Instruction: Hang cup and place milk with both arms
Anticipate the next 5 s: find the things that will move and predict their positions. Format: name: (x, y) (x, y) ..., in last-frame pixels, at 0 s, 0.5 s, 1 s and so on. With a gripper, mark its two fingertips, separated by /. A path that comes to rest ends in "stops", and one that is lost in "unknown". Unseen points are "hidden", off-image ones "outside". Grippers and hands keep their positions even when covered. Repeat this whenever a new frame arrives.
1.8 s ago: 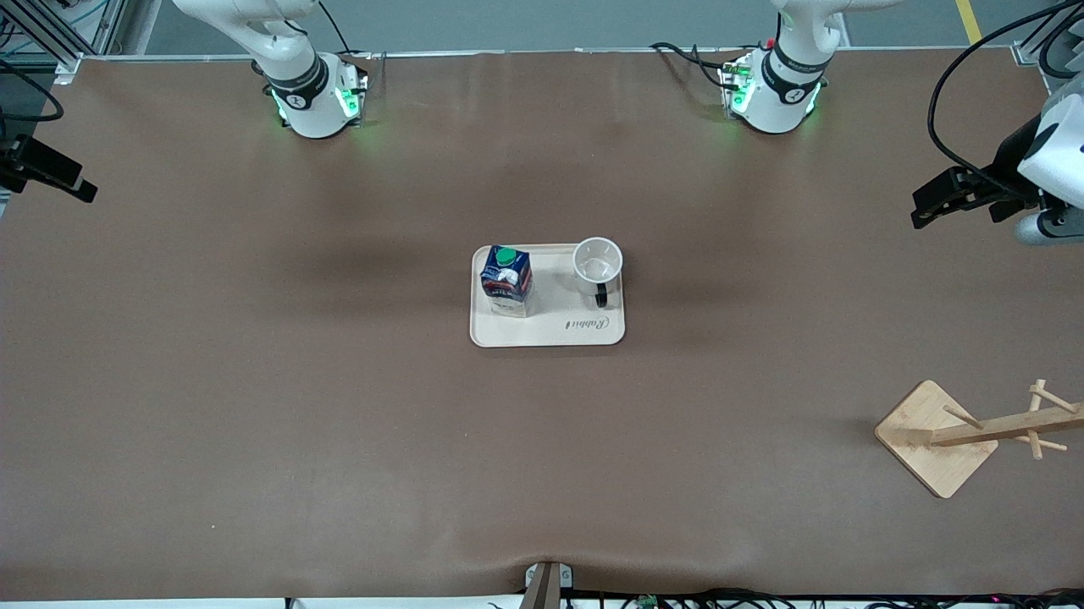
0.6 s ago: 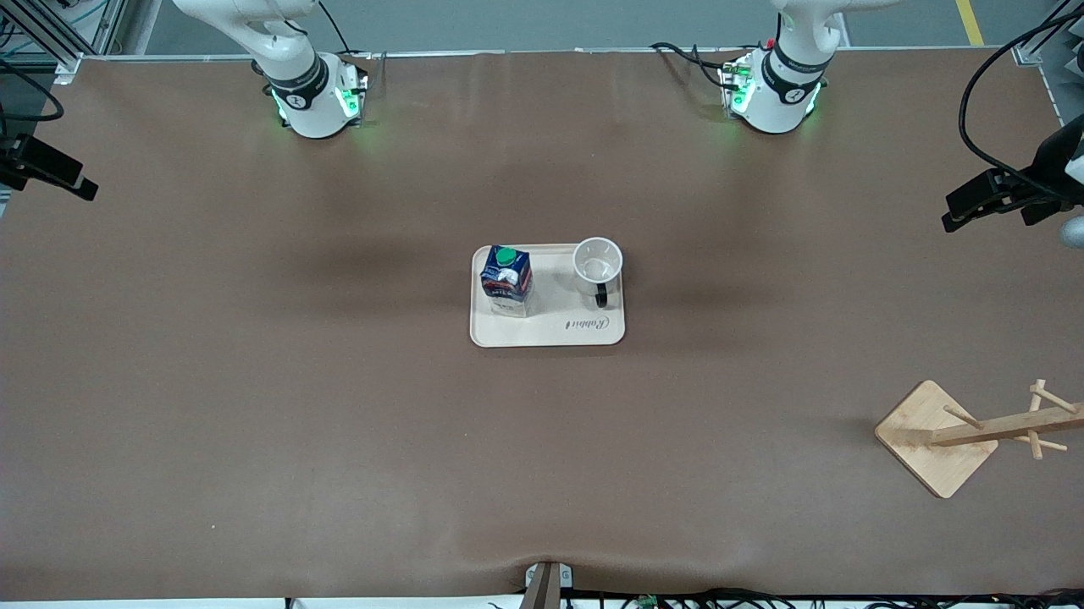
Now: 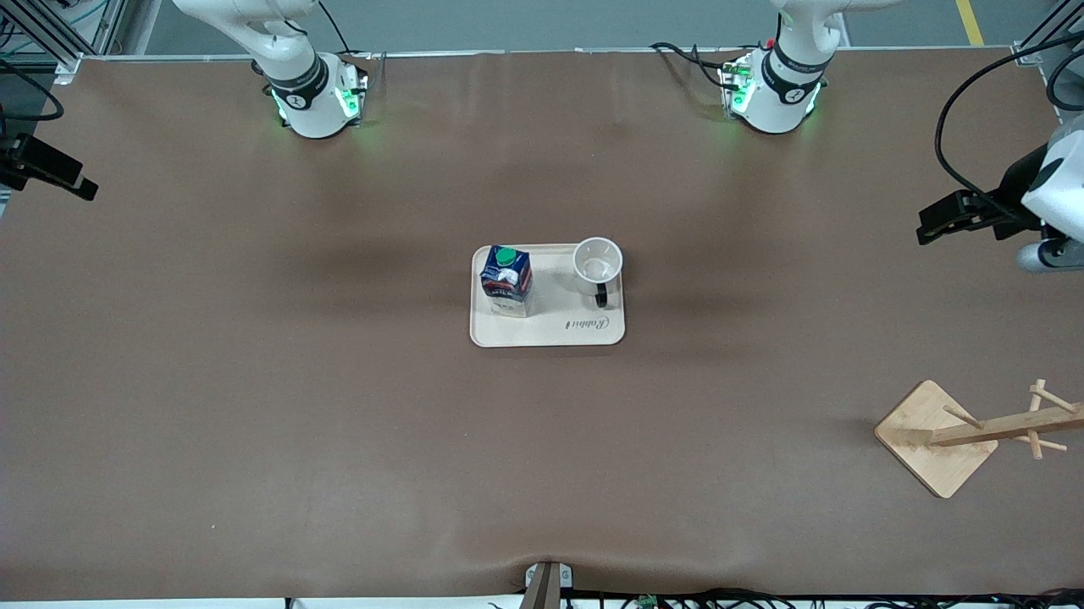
white smiley mug: (598, 269) (598, 269) (598, 269) (598, 269) (598, 269) (598, 269) (598, 269) (598, 269) (598, 269) (594, 269) (628, 277)
robot's left gripper: (922, 238)/(992, 233) (861, 243)/(927, 245) (796, 236)/(857, 238) (735, 246)/(794, 241) (708, 246)/(765, 239) (659, 247)/(713, 238) (619, 253)/(667, 244) (601, 249)/(646, 242) (600, 256)/(639, 250) (609, 257)/(615, 256) (613, 266)/(615, 266)

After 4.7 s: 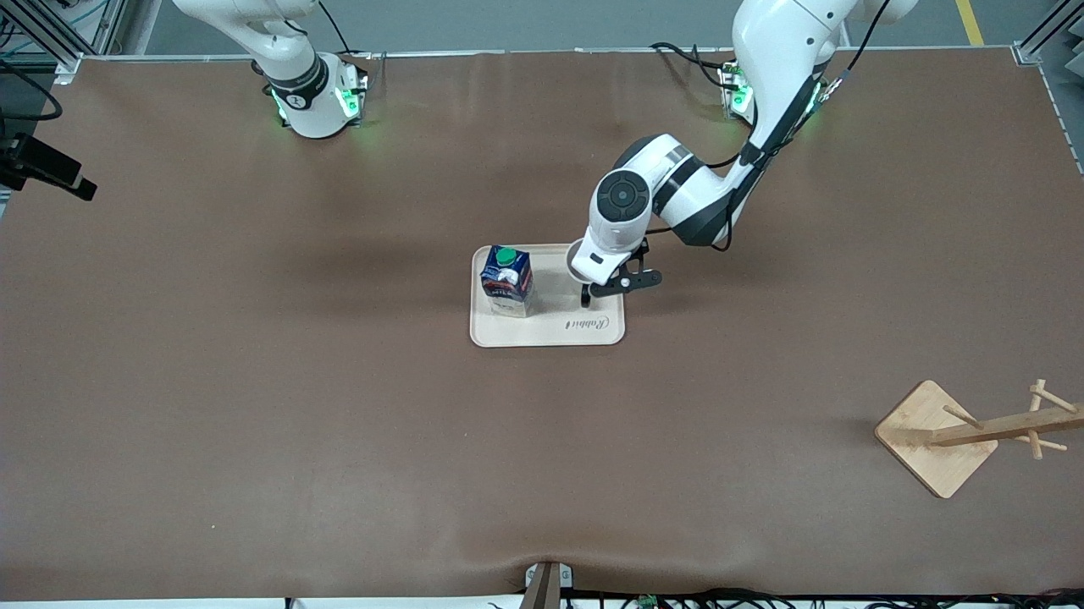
white smiley mug: (591, 269) (648, 282) (705, 295) (790, 305) (916, 312) (973, 328) (1009, 349) (1027, 352) (1039, 350) (1042, 358) (1038, 368)
robot's left gripper: (610, 260)/(612, 260) (620, 268)/(623, 267) (689, 292)/(692, 291) (826, 291)/(830, 290) (959, 308)/(963, 308) (1021, 331)/(1026, 331) (1043, 349)/(1047, 349) (1061, 352)/(1065, 352) (1074, 350)/(1078, 351) (1077, 362)/(1082, 362) (1072, 364)/outside
robot's right gripper: (27, 184)/(92, 194) (27, 184)/(92, 194) (27, 184)/(92, 194) (44, 197)/(109, 205) (67, 212)/(132, 217) (151, 233)/(215, 231) (270, 237)/(330, 232) (324, 247)/(379, 252) (445, 267)/(496, 270) (459, 264)/(508, 268) (483, 248)/(531, 255)

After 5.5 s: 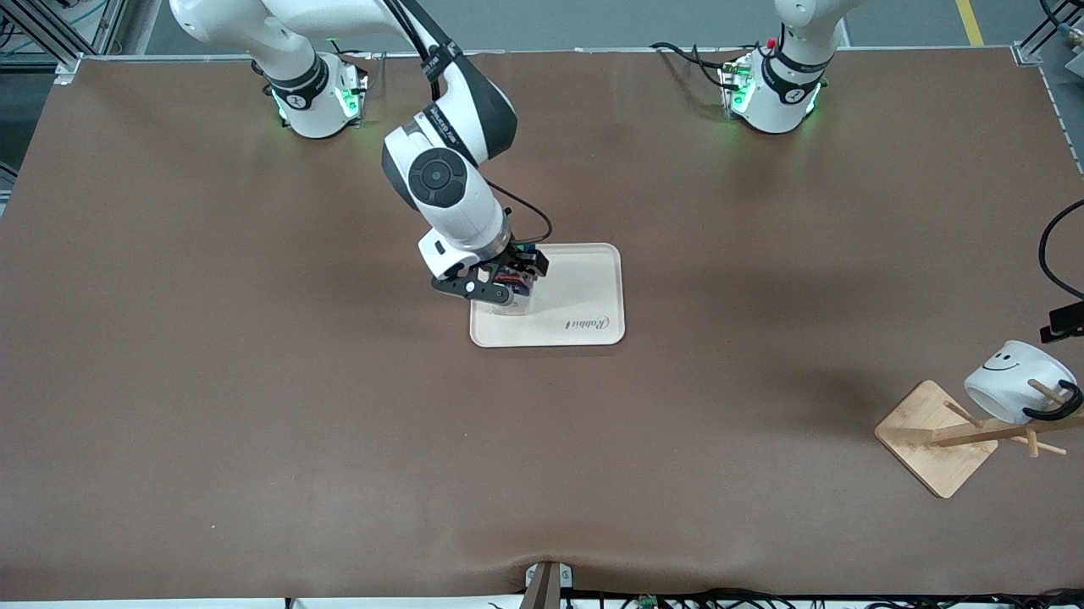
white smiley mug: (1021, 382) (1019, 392) (1017, 399) (1018, 391) (1018, 394) (1015, 405) (1018, 392) (1016, 402) stops
blue milk carton: (506, 281) (487, 256) (455, 241) (338, 277) (252, 293) (234, 295) stops
robot's left gripper: (1047, 336)/outside (1023, 273)/outside (1002, 248)/(1071, 248) (985, 270)/(1056, 271) (974, 209)/(1051, 210) (958, 198)/(1032, 199) (950, 197)/(1024, 200) (952, 200)/(1027, 202) (956, 202)/(1032, 205) (958, 212)/(1033, 211) (956, 211)/(1031, 210)
robot's right gripper: (488, 267)/(534, 275) (493, 261)/(527, 272) (433, 231)/(463, 246) (294, 274)/(325, 287) (195, 294)/(224, 299) (191, 292)/(218, 295) (187, 291)/(215, 293) (186, 289)/(212, 288) (183, 289)/(227, 288) (184, 289)/(228, 289) (174, 284)/(218, 282)

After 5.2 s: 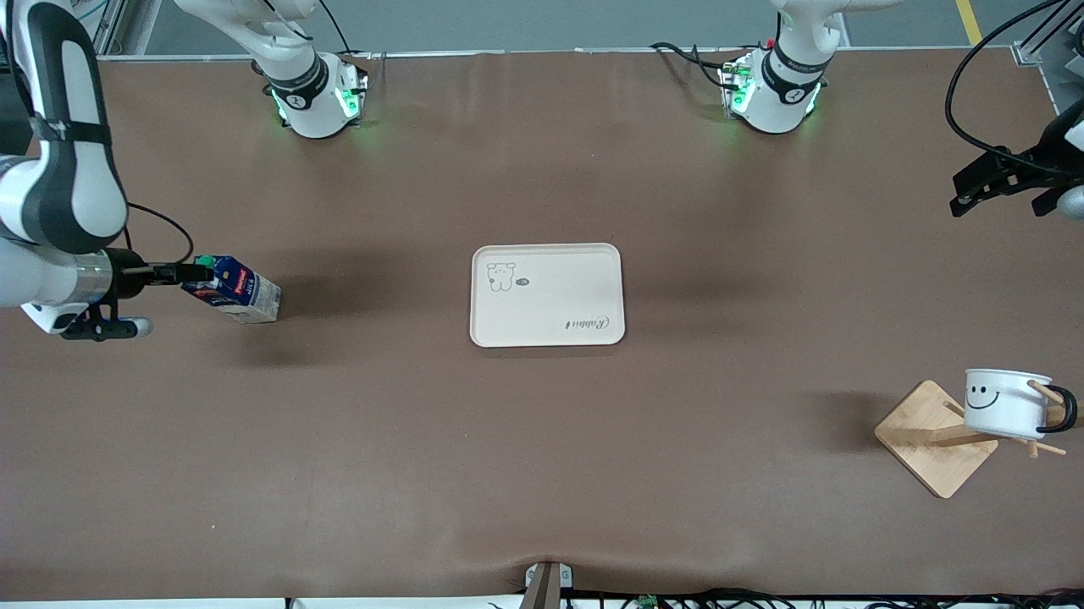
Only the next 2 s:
robot's left gripper: (956, 211)/(1031, 210) (948, 210)/(1023, 211) (948, 210)/(1023, 210) (948, 212)/(1024, 212) (937, 223)/(1012, 225)
robot's right gripper: (163, 276)/(208, 274) (94, 274)/(150, 267) (53, 259)/(118, 249) (74, 228)/(139, 216) (29, 199)/(103, 190)

